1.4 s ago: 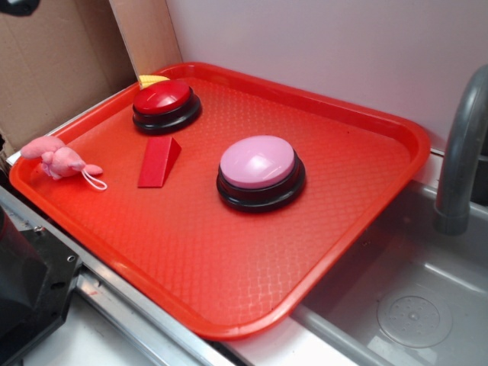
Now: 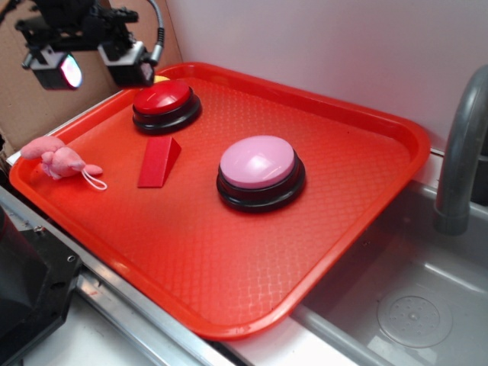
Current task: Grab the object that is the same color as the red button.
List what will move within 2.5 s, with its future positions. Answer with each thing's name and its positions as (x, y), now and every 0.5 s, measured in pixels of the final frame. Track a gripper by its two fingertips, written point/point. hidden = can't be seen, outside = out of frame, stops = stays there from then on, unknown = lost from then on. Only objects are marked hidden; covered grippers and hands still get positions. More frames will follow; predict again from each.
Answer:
red triangular block: (159, 161) (159, 161) (159, 161) (163, 159) (132, 126) (88, 84)
robot's right gripper: (77, 89)/(135, 86) (121, 139)/(174, 131) (144, 161)/(195, 158) (153, 160)/(194, 156) (128, 129)/(172, 125) (91, 77)/(137, 78)

